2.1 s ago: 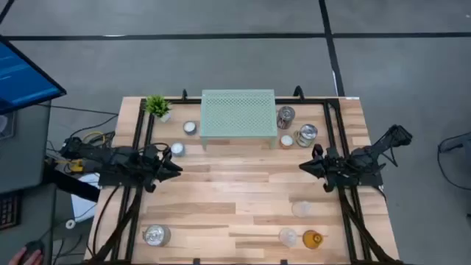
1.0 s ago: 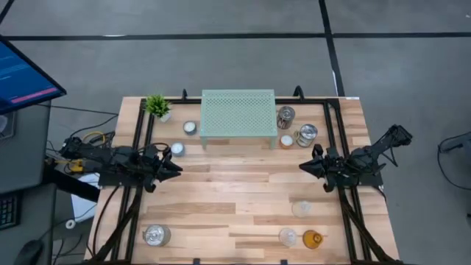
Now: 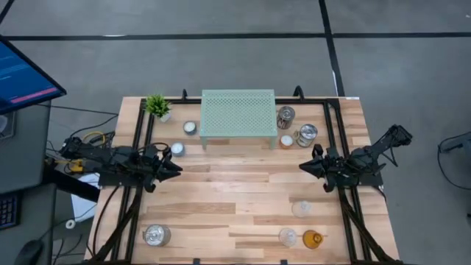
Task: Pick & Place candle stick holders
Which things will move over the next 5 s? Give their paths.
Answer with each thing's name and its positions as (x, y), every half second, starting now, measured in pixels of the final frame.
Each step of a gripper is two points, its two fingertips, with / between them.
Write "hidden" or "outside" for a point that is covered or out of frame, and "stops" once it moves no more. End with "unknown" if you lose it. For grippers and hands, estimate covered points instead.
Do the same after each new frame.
robot's left gripper: (183, 170)/(181, 173) (180, 166)/(177, 169) (180, 166)/(178, 169) (181, 163)/(178, 164) (177, 139)/(174, 140) (197, 181)/(197, 181) (169, 203)/(169, 203) (160, 212)/(161, 213) (149, 214)/(154, 222) (144, 220)/(149, 227) (148, 220)/(152, 227)
robot's right gripper: (299, 167)/(299, 166) (300, 165)/(300, 165) (304, 159)/(303, 159) (304, 147)/(304, 147) (300, 153)/(300, 153) stops

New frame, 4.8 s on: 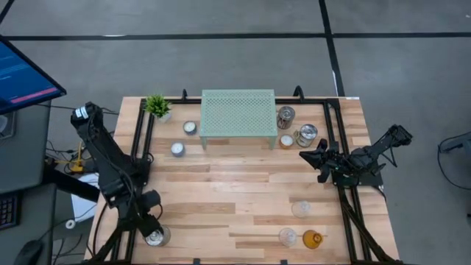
silver metal candle holder with handle: (156, 236) (159, 235) (163, 235) (168, 233) (177, 226) (187, 218) (195, 212) (204, 204) (212, 199) (214, 183) (213, 177)
robot's left gripper: (148, 222)/(152, 228) (148, 223)/(151, 229) (148, 224)/(148, 224) (153, 224)/(153, 224) (167, 207)/(167, 208) (171, 201)/(175, 204) (183, 201)/(185, 202) (190, 198)/(193, 200) (202, 196)/(203, 198) (206, 191)/(206, 191) (207, 187)/(207, 187)
robot's right gripper: (299, 154)/(299, 153) (299, 154)/(299, 153) (299, 154)/(299, 153) (299, 154)/(299, 153) (299, 154)/(299, 153) (299, 154)/(299, 153) (299, 154)/(299, 153) (299, 154)/(299, 153) (299, 154)/(299, 153) (299, 154)/(299, 153) (305, 146)/(305, 145)

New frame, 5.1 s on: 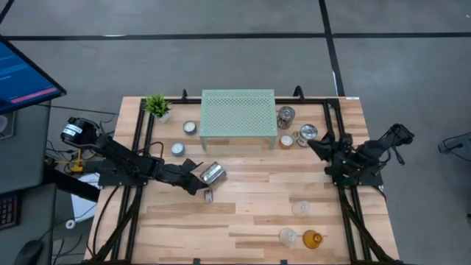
robot's left gripper: (207, 187)/(207, 187) (208, 187)/(208, 187) (207, 190)/(207, 190) (203, 199)/(203, 199) (182, 210)/(182, 210) (177, 206)/(177, 206) (178, 205)/(178, 205) (178, 205)/(178, 205) (180, 204)/(180, 204) (181, 200)/(181, 200) (188, 181)/(188, 181)
robot's right gripper: (307, 142)/(307, 141) (278, 147)/(279, 145) (240, 171)/(241, 160) (221, 181)/(216, 167) (217, 185)/(208, 168) (222, 181)/(213, 164) (217, 184)/(210, 170) (212, 185)/(207, 171) (208, 183)/(203, 170) stops

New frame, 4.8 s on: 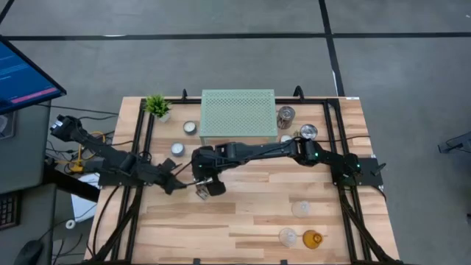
robot's left gripper: (186, 187)/(186, 187) (191, 182)/(191, 182) (198, 184)/(198, 184) (203, 180)/(203, 180) (201, 186)/(201, 186) (190, 192)/(190, 192) (179, 193)/(179, 193) stops
robot's right gripper: (205, 185)/(201, 167) (206, 184)/(201, 166) (206, 184)/(201, 166) (209, 189)/(206, 171) (208, 190)/(207, 172) (209, 193)/(207, 175) (208, 193)/(205, 174) (209, 195)/(208, 176) (214, 192)/(213, 176) (213, 190)/(213, 175) (205, 183)/(206, 167)

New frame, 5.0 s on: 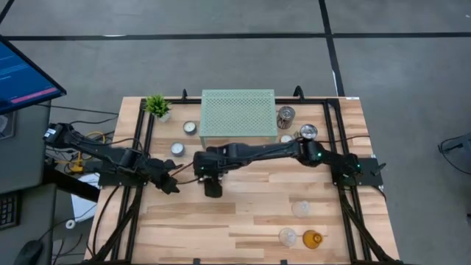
silver metal candle holder with handle: (210, 171) (213, 112) (226, 79) (238, 84) (239, 91) (238, 97) (239, 101) (242, 103) (242, 104) (242, 104) (237, 102)
robot's left gripper: (179, 193)/(179, 193) (179, 192)/(179, 192) (181, 190)/(181, 190) (182, 189)/(182, 189) (184, 189)/(184, 189) (185, 187)/(185, 187) (186, 187)/(186, 187) (187, 185)/(187, 185) (189, 185)/(189, 185) stops
robot's right gripper: (205, 183)/(206, 167) (205, 130)/(211, 112) (222, 88)/(228, 71) (232, 89)/(239, 77) (224, 95)/(233, 85) (227, 103)/(235, 93) (230, 107)/(239, 95) (242, 107)/(251, 92) (267, 110)/(275, 97) (275, 110)/(275, 109) (256, 108)/(256, 108)

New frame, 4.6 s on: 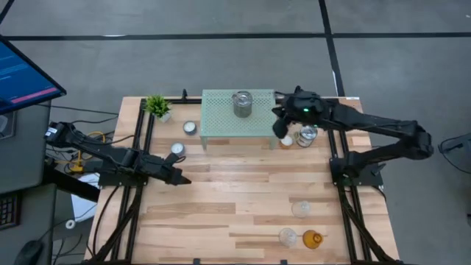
silver metal candle holder with handle: (242, 104) (236, 102) (230, 100) (224, 98) (222, 97) (220, 96) (217, 96) (215, 95) stops
robot's left gripper: (190, 183)/(190, 183) (191, 182)/(191, 182) (191, 182)/(191, 182) (191, 182)/(191, 182) (191, 180)/(191, 180) (191, 180)/(191, 180) (191, 180)/(191, 180) (191, 179)/(191, 179) (192, 178)/(192, 178) (193, 175)/(194, 176) (194, 173)/(196, 173)
robot's right gripper: (271, 111)/(271, 111) (253, 108)/(253, 108) (234, 106)/(234, 106) (223, 108)/(223, 108) (236, 99)/(236, 99) (229, 100)/(229, 100) (229, 98)/(229, 98) (221, 100)/(221, 100) (253, 96)/(253, 96) (308, 122)/(314, 115) (312, 139)/(326, 127)

